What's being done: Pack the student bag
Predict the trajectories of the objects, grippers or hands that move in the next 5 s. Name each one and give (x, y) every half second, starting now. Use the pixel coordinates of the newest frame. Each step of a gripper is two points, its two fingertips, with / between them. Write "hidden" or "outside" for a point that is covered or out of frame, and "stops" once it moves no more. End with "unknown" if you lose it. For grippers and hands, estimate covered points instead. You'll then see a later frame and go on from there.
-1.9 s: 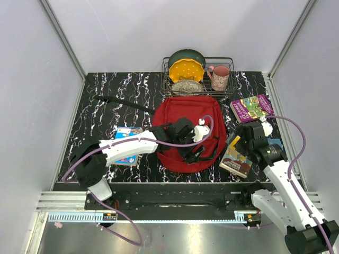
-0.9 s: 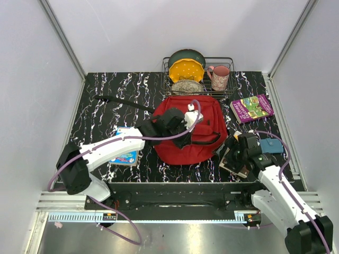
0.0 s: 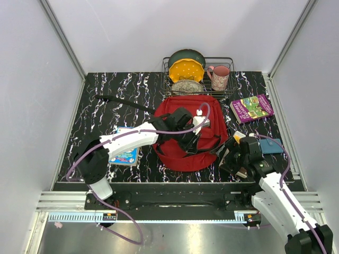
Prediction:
red backpack: (190, 133) (190, 133) (185, 134) (177, 134) (177, 135) stops
yellow and brown paperback book: (238, 155) (238, 155) (238, 155) (238, 155) (238, 155) (238, 155) (238, 155) (238, 154) (236, 153) (233, 151) (230, 146)
robot's left gripper: (195, 151)/(196, 152) (194, 150)/(194, 150) (181, 123)/(181, 123) (173, 130)/(173, 130) (175, 133)/(184, 138) (201, 120)/(215, 131) (217, 138)/(229, 147) (222, 146)/(234, 153) (223, 150)/(234, 155) (227, 150)/(228, 151) (225, 142)/(226, 142)
robot's right gripper: (211, 153)/(221, 165) (212, 153)/(222, 166) (208, 149)/(219, 162) (200, 133)/(212, 143) (232, 133)/(246, 145) (243, 144)/(253, 160) (253, 148)/(260, 166) (245, 149)/(252, 165) (240, 149)/(246, 165) (240, 149)/(246, 165) (244, 133)/(251, 149)

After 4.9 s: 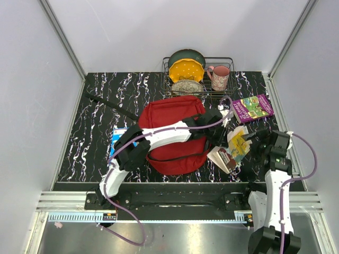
yellow and brown paperback book: (231, 150) (226, 118) (217, 123) (218, 124) (215, 122) (212, 124) (211, 125) (211, 124) (211, 122) (210, 121) (209, 119)
robot's left gripper: (225, 145)/(227, 145) (216, 116)/(218, 116) (206, 120)/(208, 121) (207, 121)/(208, 121) (206, 120)/(207, 120) (193, 119)/(207, 124) (189, 117)/(201, 120) (199, 121)/(206, 122) (205, 122)/(207, 121) (208, 124)/(207, 121) (208, 122)/(208, 121)
robot's right gripper: (243, 137)/(250, 153) (240, 126)/(248, 140) (229, 122)/(232, 133) (226, 122)/(227, 132) (217, 123)/(218, 129) (218, 124)/(218, 126) (217, 124)/(217, 125) (217, 121)/(216, 122) (217, 120)/(216, 121) stops

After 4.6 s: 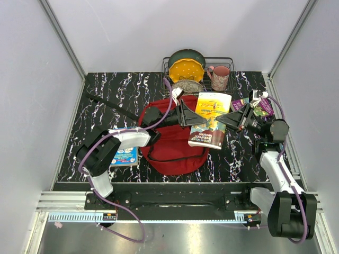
yellow and brown paperback book: (210, 121) (208, 119) (200, 122) (198, 120) (199, 117) (199, 119) (195, 122) (188, 123) (174, 122) (170, 121) (170, 123)
robot's left gripper: (208, 124)/(207, 121) (207, 121)/(207, 120) (198, 123)/(200, 123) (198, 122)/(199, 122) (199, 119)/(200, 119) (195, 118)/(199, 118) (190, 115)/(195, 115) (182, 114)/(184, 113) (166, 115)/(168, 114) (165, 113)/(166, 112) (163, 114)/(164, 113)
robot's right gripper: (216, 118)/(215, 119) (216, 118)/(215, 119) (215, 118)/(215, 123) (211, 120)/(212, 125) (206, 123)/(204, 126) (203, 126)/(203, 127) (199, 130)/(199, 130) (195, 127)/(199, 129) (196, 135)/(199, 144) (182, 132)/(184, 140) (177, 128)/(176, 129)

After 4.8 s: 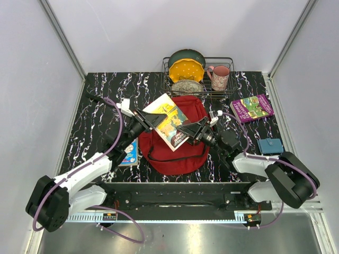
yellow and brown paperback book: (169, 122) (173, 124) (218, 130) (230, 138) (229, 141) (228, 143) (204, 143) (184, 149) (182, 142) (179, 133) (176, 127)
robot's left gripper: (164, 115)/(165, 114) (160, 117)/(168, 113) (152, 127)/(166, 133) (172, 147)/(184, 160) (175, 149)/(182, 157) (177, 148)/(177, 148) (171, 112)/(171, 112) (172, 109)/(172, 109) (177, 124)/(177, 124) (181, 125)/(181, 125) (181, 125)/(181, 125)
robot's right gripper: (177, 127)/(177, 131) (180, 129)/(180, 131) (220, 136)/(222, 138) (231, 144)/(233, 146) (231, 146)/(233, 148) (230, 148)/(232, 150) (214, 148)/(215, 149) (190, 151)/(191, 153) (195, 140)/(195, 143) (185, 134)/(185, 136) (179, 126)/(179, 129)

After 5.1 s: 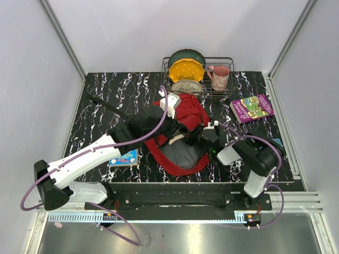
robot's left gripper: (180, 125)/(180, 125) (179, 126)/(179, 126) (173, 123)/(173, 123) (172, 122)/(172, 122) (163, 123)/(174, 126) (134, 125)/(152, 125) (108, 148)/(124, 138) (107, 154)/(118, 141) (111, 153)/(121, 141) stops
robot's right gripper: (177, 127)/(178, 129) (174, 122)/(174, 125) (174, 125)/(178, 132) (178, 131)/(187, 140) (207, 137)/(217, 143) (183, 135)/(193, 139) (150, 148)/(159, 149) (135, 154)/(143, 155) (134, 153)/(143, 155) (130, 153)/(139, 155) (135, 154)/(135, 154)

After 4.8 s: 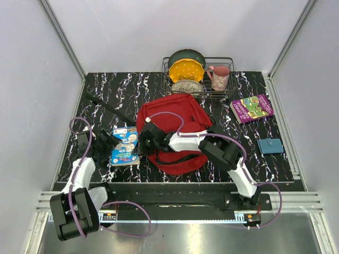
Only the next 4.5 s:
blue illustrated book: (125, 146) (127, 146) (120, 130) (128, 129) (131, 131) (135, 129) (140, 126) (142, 124) stops
robot's left gripper: (112, 152)/(121, 141) (105, 142)/(116, 131) (99, 131)/(112, 120) (117, 119)/(125, 115) (128, 120)/(132, 119) (132, 120)/(133, 120) (134, 116)/(135, 115) (136, 115)/(137, 114) (138, 116)/(139, 115) (138, 117)/(139, 116)
robot's right gripper: (133, 154)/(137, 154) (135, 152)/(135, 152) (133, 140)/(133, 140) (142, 140)/(142, 140) (145, 142)/(145, 142) (152, 132)/(162, 132) (163, 142)/(169, 148) (155, 139)/(158, 148) (151, 133)/(153, 141) (150, 133)/(151, 138)

